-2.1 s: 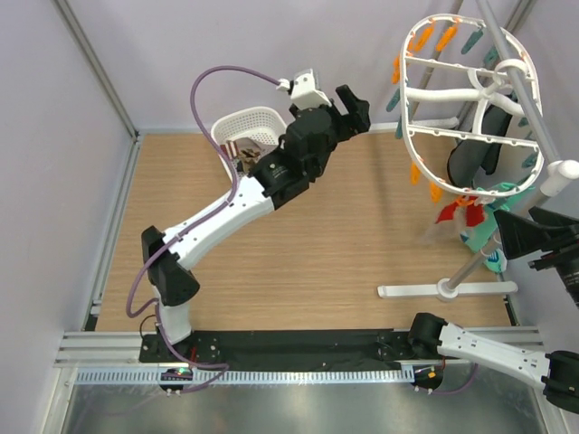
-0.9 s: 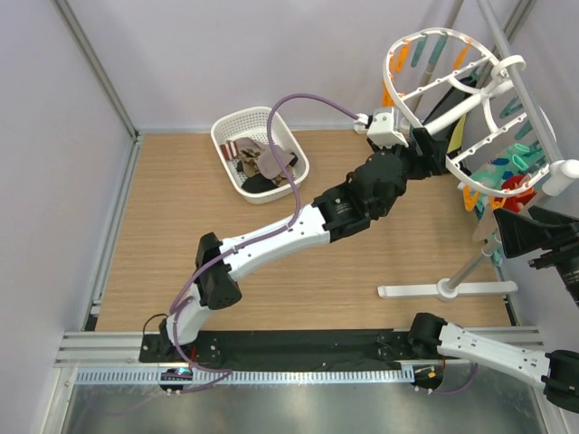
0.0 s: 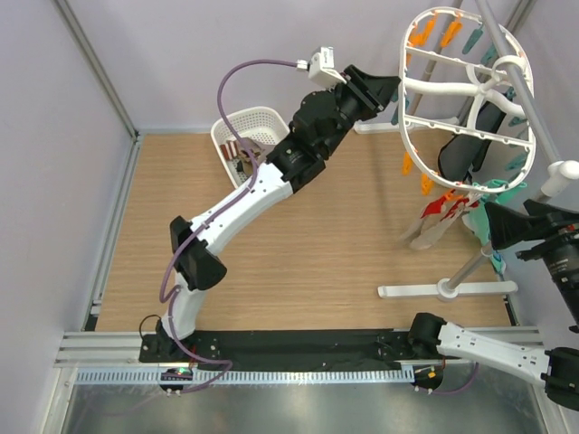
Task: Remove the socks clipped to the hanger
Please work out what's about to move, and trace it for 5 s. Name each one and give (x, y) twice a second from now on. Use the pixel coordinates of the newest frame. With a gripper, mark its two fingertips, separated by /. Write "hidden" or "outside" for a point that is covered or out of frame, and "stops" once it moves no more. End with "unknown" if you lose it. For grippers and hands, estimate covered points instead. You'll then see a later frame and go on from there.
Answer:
beige sock with red cuff: (423, 220) (439, 229) (447, 234) (417, 217) (397, 198) (405, 194) (404, 200) (406, 209) (418, 218) (432, 226) (410, 216)
white round clip hanger: (467, 99) (466, 103) (465, 105) (466, 98) (463, 92) (458, 90) (457, 90) (459, 94) (464, 99) (466, 101) (469, 100)
second beige sock with red cuff: (441, 224) (455, 231) (462, 235) (438, 222) (421, 206) (425, 199) (424, 204) (426, 218) (440, 225) (454, 229) (430, 225)
teal patterned sock: (481, 217) hidden hidden hidden hidden (454, 215) (456, 218) (462, 224) (468, 231) (473, 236) (463, 235)
robot's left gripper: (391, 83)/(399, 79) (371, 109)/(382, 104) (276, 122)/(289, 117) (278, 144)/(292, 141) (338, 160)/(355, 161) (380, 155)/(400, 159) (398, 141)/(415, 141) (387, 128)/(394, 127) (379, 119)/(387, 116) (349, 127)/(359, 125) (335, 149)/(347, 149)
robot's right gripper: (484, 200)/(522, 197) (405, 177)/(446, 162) (408, 148)/(448, 144) (373, 134)/(407, 132) (345, 104)/(380, 104) (345, 90)/(382, 91) (347, 92)/(384, 92) (373, 96)/(414, 94) (393, 138)/(434, 136) (405, 171)/(437, 169) (395, 145)/(401, 144)

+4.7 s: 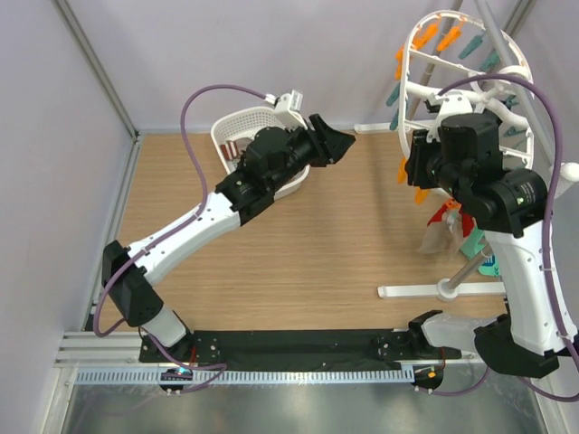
beige sock with red cuff: (435, 231) (387, 201) (394, 197) (419, 212) (419, 207) (412, 199) (408, 195) (395, 191) (400, 188) (402, 190) (405, 192)
white round clip hanger: (467, 101) (470, 99) (470, 96) (476, 100) (476, 98) (473, 93) (471, 88) (471, 85) (470, 83) (472, 85) (474, 87)
second beige sock with red cuff: (459, 233) (404, 217) (408, 205) (437, 217) (439, 219) (430, 214) (421, 206) (415, 204) (419, 200) (424, 200) (426, 199)
teal patterned sock: (476, 240) (452, 230) (428, 234) (441, 242) (445, 242) (444, 241) (441, 241) (440, 239) (440, 236) stops
robot's left gripper: (341, 137)/(353, 136) (330, 150)/(343, 150) (329, 156)/(342, 156) (365, 149)/(382, 150) (404, 146)/(415, 145) (396, 108)/(401, 106) (393, 106)/(397, 104) (392, 107)/(396, 105) (391, 109)/(395, 107) (394, 110)/(397, 107) (393, 117)/(397, 114)
robot's right gripper: (409, 166)/(420, 165) (382, 119)/(384, 119) (382, 96)/(384, 96) (377, 94)/(406, 97) (398, 111)/(427, 112) (417, 165)/(445, 166) (410, 165)/(441, 162) (428, 163)/(456, 160) (433, 165)/(451, 163) (449, 158)/(449, 158) (453, 149)/(455, 149)

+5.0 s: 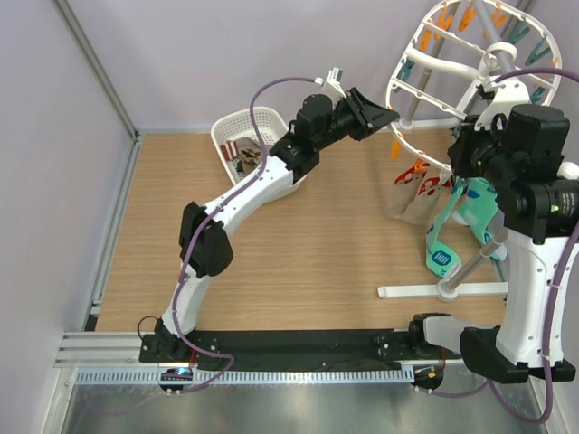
beige sock with red cuff: (405, 192) (401, 197) (398, 185) (398, 206) (421, 203) (396, 196) (392, 174) (411, 196) (434, 209) (450, 214) (452, 212)
white round clip hanger: (474, 87) (474, 98) (482, 89) (468, 90) (466, 87) (468, 86) (472, 87) (468, 90) (463, 93) stops
second beige sock with red cuff: (426, 199) (424, 208) (418, 198) (424, 213) (434, 207) (425, 204) (416, 187) (431, 203) (450, 212) (464, 216) (466, 213)
teal patterned sock: (443, 233) (445, 231) (439, 231) (442, 234) (445, 236) (444, 237) (429, 232) (434, 236) (443, 242) (452, 241) (464, 235)
robot's left gripper: (393, 117)/(397, 114) (392, 116)/(395, 112) (382, 113)/(387, 98) (350, 109)/(361, 93) (319, 126)/(338, 118) (326, 145)/(347, 141) (331, 161)/(352, 161) (380, 174)/(400, 178) (408, 139)/(429, 140) (420, 146)/(440, 151) (408, 138)/(429, 141)
robot's right gripper: (451, 150)/(454, 150) (477, 135)/(480, 135) (457, 143)/(469, 144) (435, 150)/(463, 153) (430, 162)/(456, 168) (405, 148)/(430, 153) (380, 120)/(402, 122) (381, 104)/(404, 107) (392, 98)/(418, 101) (418, 120)/(445, 126) (419, 109)/(458, 120)

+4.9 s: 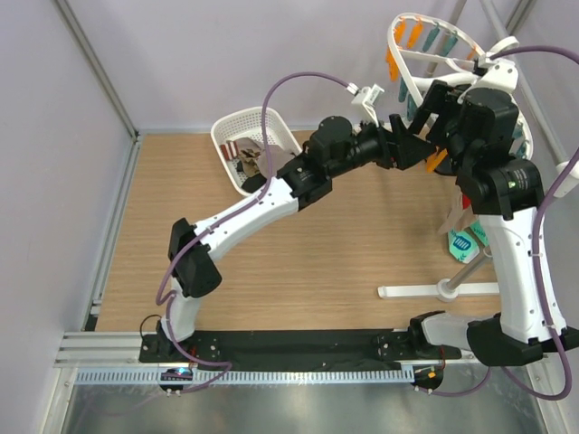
beige sock with red cuff: (453, 212) (441, 207) (428, 206) (423, 202) (418, 195) (414, 197) (414, 198) (412, 194) (396, 185) (369, 163) (374, 169)
white round clip hanger: (461, 96) (465, 92) (463, 88) (462, 86) (467, 87) (474, 93) (480, 101) (480, 102) (476, 99) (468, 93) (468, 95)
second beige sock with red cuff: (467, 213) (462, 211) (452, 206) (441, 204) (436, 193) (431, 191) (428, 193) (427, 190) (421, 190) (409, 188) (409, 189)
teal patterned sock: (464, 235) (461, 233) (462, 228) (459, 226) (454, 222) (439, 225) (424, 233) (422, 235) (418, 234) (414, 233) (410, 232)
robot's left gripper: (412, 141)/(432, 144) (368, 120)/(389, 115) (379, 152)/(406, 149) (411, 158)/(437, 151) (414, 132)/(418, 130) (405, 122)/(408, 118) (411, 125)/(413, 120) (407, 122)/(409, 116) (396, 128)/(400, 120) (359, 126)/(372, 112) (354, 151)/(373, 154)
robot's right gripper: (418, 112)/(457, 122) (427, 103)/(467, 113) (459, 130)/(501, 140) (461, 139)/(501, 149) (440, 185)/(476, 191) (442, 207)/(477, 213) (421, 220)/(448, 224) (423, 202)/(448, 208) (433, 201)/(433, 201) stops

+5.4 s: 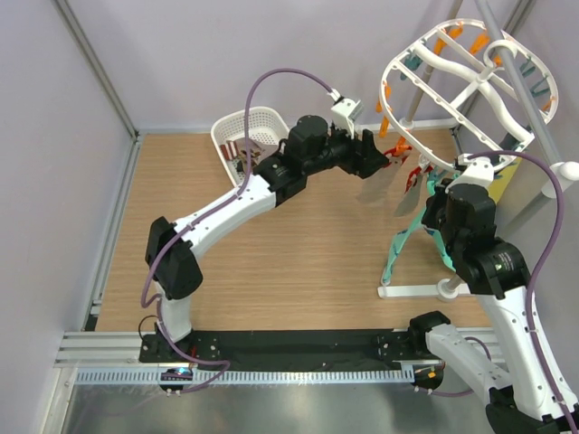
white round clip hanger: (469, 97) (469, 97) (468, 92) (455, 90) (465, 88) (473, 86) stops
teal patterned sock: (406, 231) (408, 231) (402, 231) (398, 230) (398, 229) (401, 228) (407, 227) (409, 225) (412, 222) stops
robot's left gripper: (371, 149)/(388, 160) (384, 149)/(400, 162) (398, 159)/(399, 160) (402, 151)/(403, 152) (397, 152)/(399, 152) (387, 159)/(397, 161) (368, 147)/(381, 148) (358, 142)/(372, 142) (344, 154)/(357, 153) (332, 152)/(346, 150) (331, 148)/(345, 147)
robot's right gripper: (431, 201)/(432, 201) (432, 201)/(433, 201) (424, 191)/(447, 195) (386, 199)/(411, 202) (374, 198)/(398, 199) (392, 178)/(414, 183) (378, 198)/(402, 203) (367, 187)/(393, 192) (367, 184)/(394, 191) (364, 184)/(393, 194) (379, 189)/(380, 190)

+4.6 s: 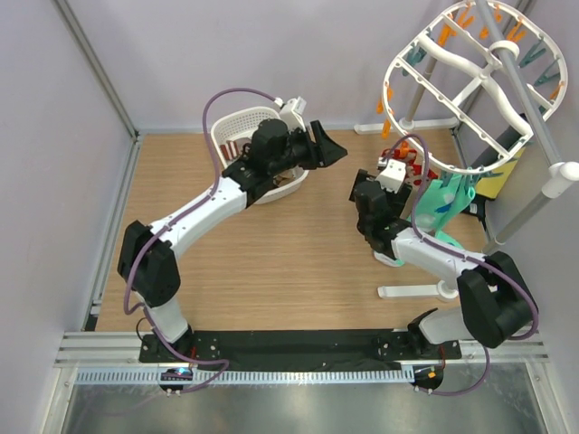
beige sock with red cuff: (389, 172) (387, 168) (386, 170) (387, 173) (389, 176) (390, 178) (390, 178) (389, 178) (385, 184) (373, 205) (347, 205)
robot's left gripper: (332, 152)/(345, 150) (335, 143)/(347, 144) (365, 138)/(377, 149) (378, 141)/(389, 156) (388, 147)/(392, 164) (395, 144)/(399, 161) (403, 132)/(406, 150) (405, 136)/(408, 151) (408, 139)/(409, 143) (407, 139)/(412, 154) (360, 150)/(374, 167)
robot's right gripper: (366, 186)/(394, 195) (381, 187)/(381, 187) (377, 193)/(378, 193) (376, 196)/(377, 196) (378, 197)/(378, 197) (380, 197)/(381, 197) (380, 199)/(380, 200) (380, 200)/(381, 200) (381, 200)/(381, 200) (381, 202)/(381, 202) (361, 207)/(361, 207)

